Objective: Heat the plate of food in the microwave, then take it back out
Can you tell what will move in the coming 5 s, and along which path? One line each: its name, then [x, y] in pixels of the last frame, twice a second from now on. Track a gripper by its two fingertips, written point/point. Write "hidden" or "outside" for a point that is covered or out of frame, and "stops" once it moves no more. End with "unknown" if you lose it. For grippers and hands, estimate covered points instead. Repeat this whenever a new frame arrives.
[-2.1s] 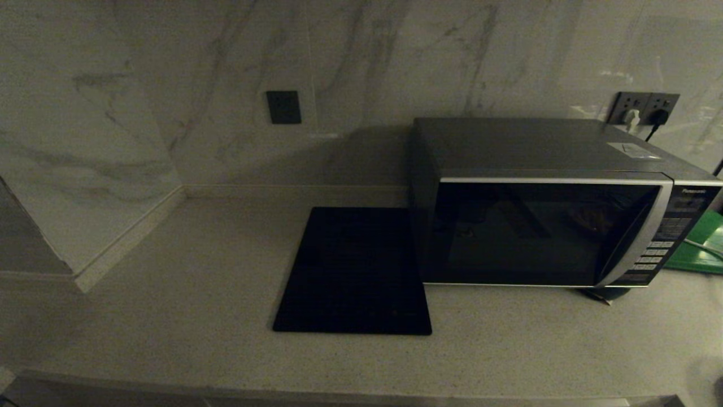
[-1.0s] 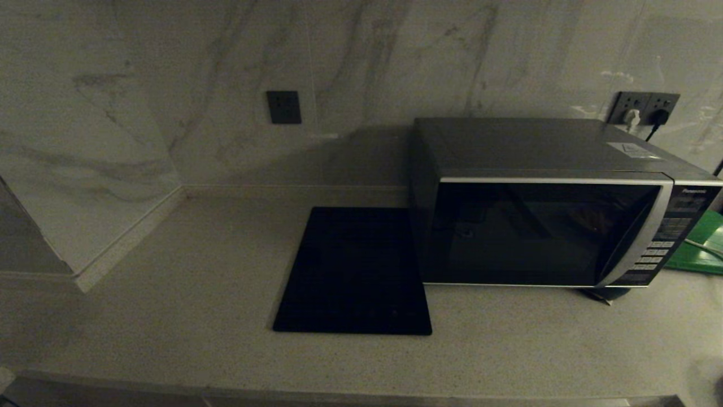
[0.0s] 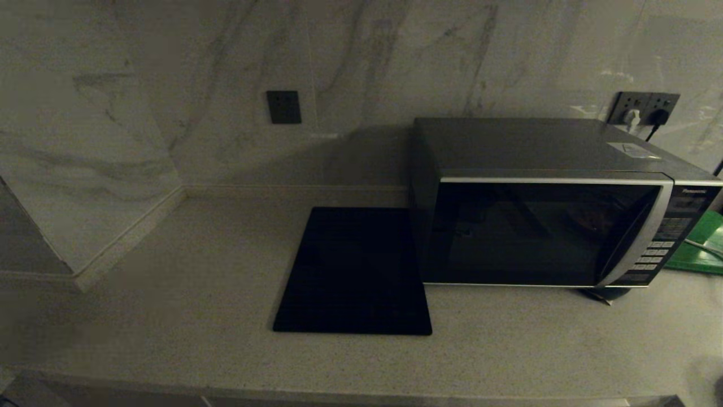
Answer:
robot's right gripper: outside outside outside [706, 227]/outside [654, 234]/outside [661, 233]/outside [641, 218]/[717, 234] [632, 226]/[705, 242] [625, 221]/[694, 237] [638, 224]/[707, 241] [646, 227]/[715, 245]

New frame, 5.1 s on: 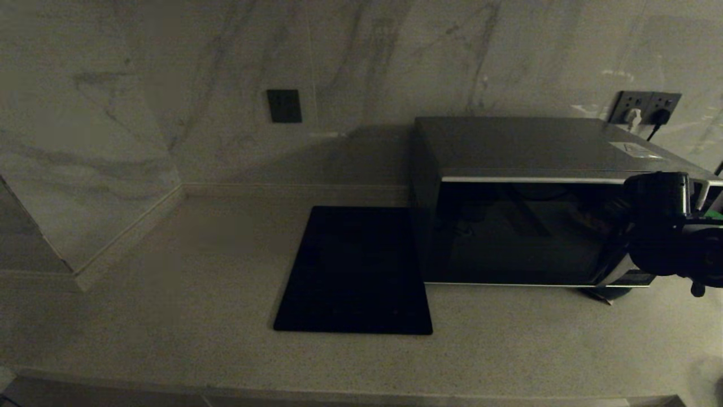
robot's right gripper: [645, 227]/[714, 245] [650, 232]/[689, 242] [645, 232]/[656, 236] [656, 229]/[667, 232] [670, 232]/[680, 235] [667, 232]/[677, 236] [664, 228]/[666, 229] [687, 222]/[689, 223] outside outside [680, 139]/[682, 140]

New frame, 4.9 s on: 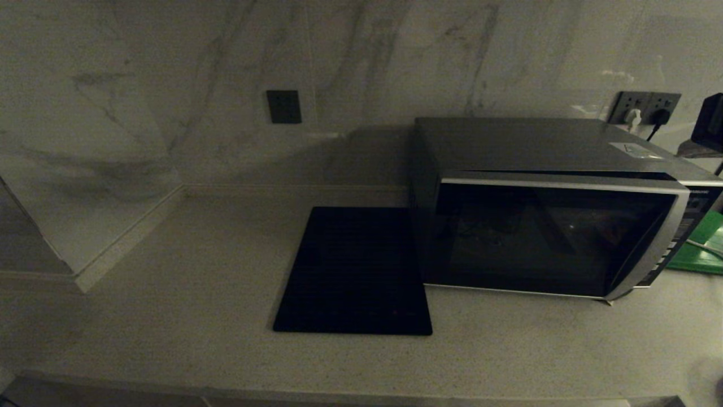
microwave door with silver handle: [539, 241] [539, 241] [539, 241] [539, 241] [539, 241] [542, 246] [545, 262] [547, 282] [543, 300] [535, 313] [526, 322]
robot's right gripper: [686, 141]/[688, 141] [681, 135]/[683, 136] [667, 153]/[669, 153] [654, 158]/[656, 159] [652, 163]/[653, 163] [661, 174]/[663, 174] [676, 178]/[678, 178] [663, 202]/[665, 203] [674, 227]/[676, 227] [670, 243]/[673, 243] [640, 258]/[642, 258]

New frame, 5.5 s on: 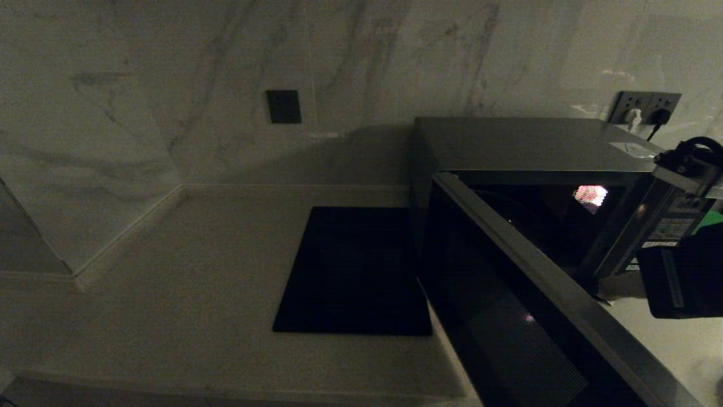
microwave door with silver handle: [517, 330] [509, 335] [500, 339] [485, 343] [468, 345] [455, 346] stops
robot's right gripper: [608, 272]/[610, 272] [579, 282]/[581, 282] [565, 289]/[567, 289] [549, 291]/[551, 291] [522, 295]/[524, 295] [500, 295]/[502, 294] [520, 300]/[522, 300] [588, 258]/[590, 258] outside outside outside

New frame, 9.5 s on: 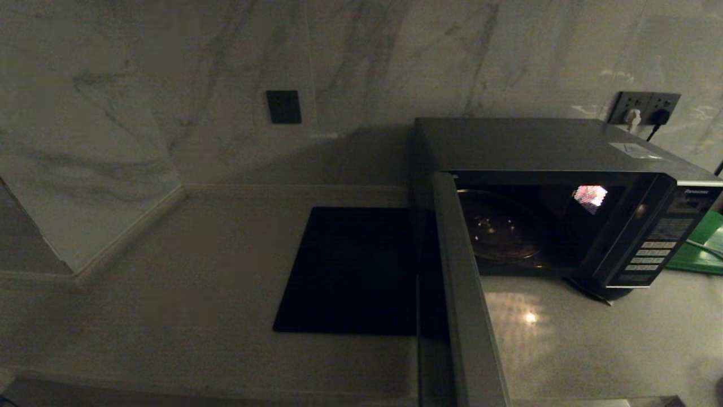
purple plate of fries: hidden hidden hidden hidden hidden hidden hidden hidden [722, 356] [683, 346] [620, 315]
robot's right gripper: outside outside outside outside outside outside outside outside outside outside [708, 345]/[710, 347]

